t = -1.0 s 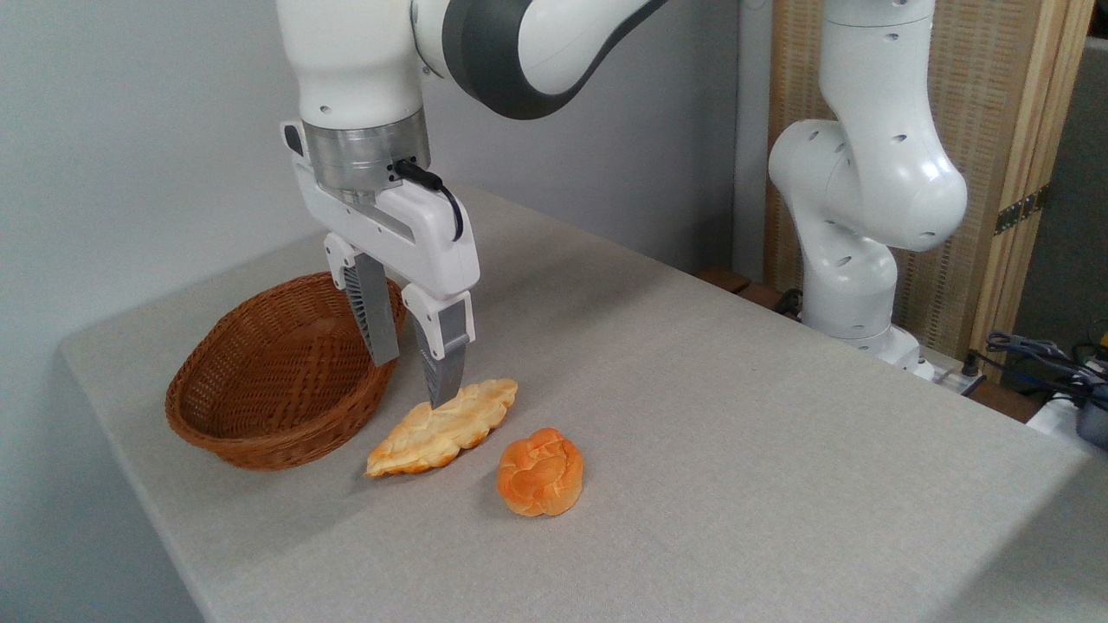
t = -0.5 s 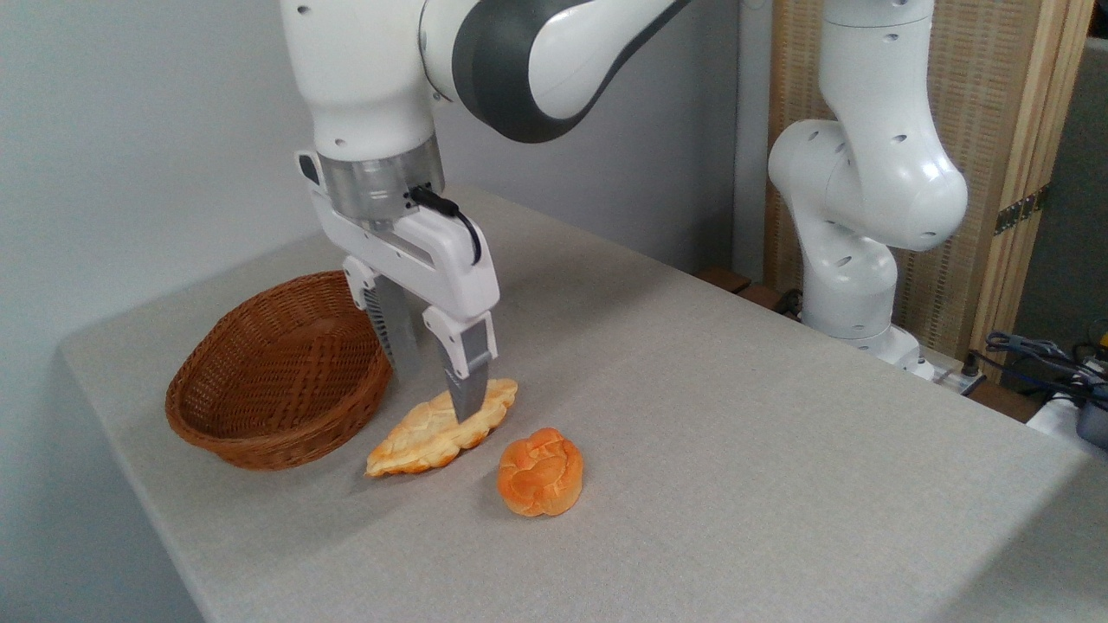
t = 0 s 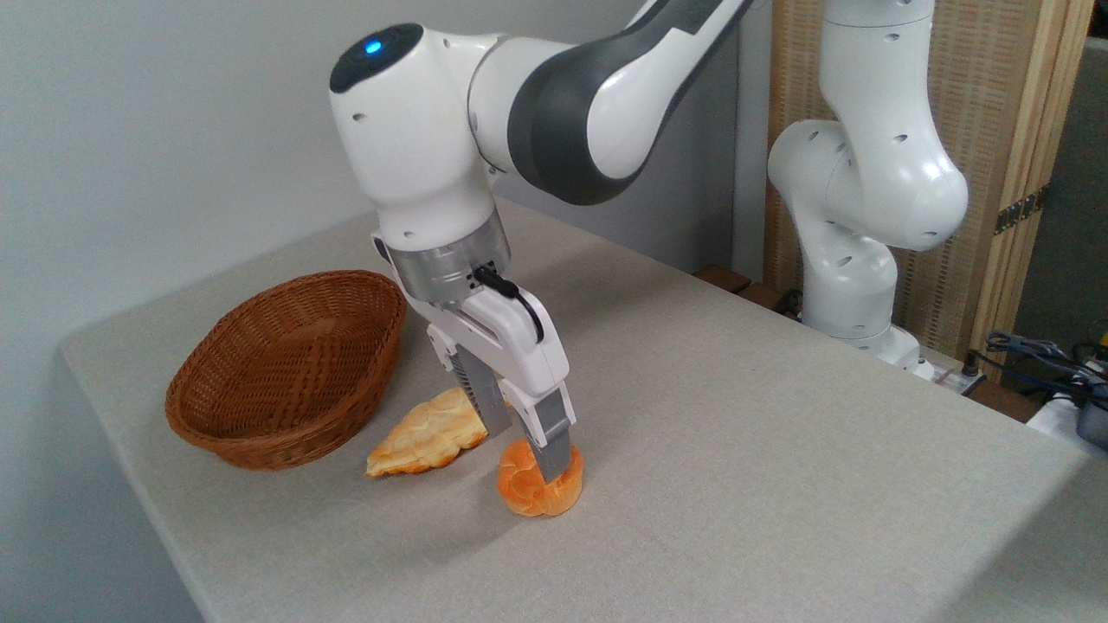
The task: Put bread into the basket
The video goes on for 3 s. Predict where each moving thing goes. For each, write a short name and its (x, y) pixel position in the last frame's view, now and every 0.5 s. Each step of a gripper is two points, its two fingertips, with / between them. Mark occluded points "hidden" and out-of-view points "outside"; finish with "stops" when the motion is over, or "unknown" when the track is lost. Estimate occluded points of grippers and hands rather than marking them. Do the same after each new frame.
round orange bread roll: (540, 472) (540, 472) (541, 475) (525, 472) (357, 355) (287, 363) (290, 382)
robot gripper: (497, 433)/(552, 481) (509, 455)/(561, 502) (516, 463)/(555, 497) (502, 457)/(533, 483) (336, 337)/(365, 365) (261, 343)/(299, 374) (259, 335)/(314, 372)

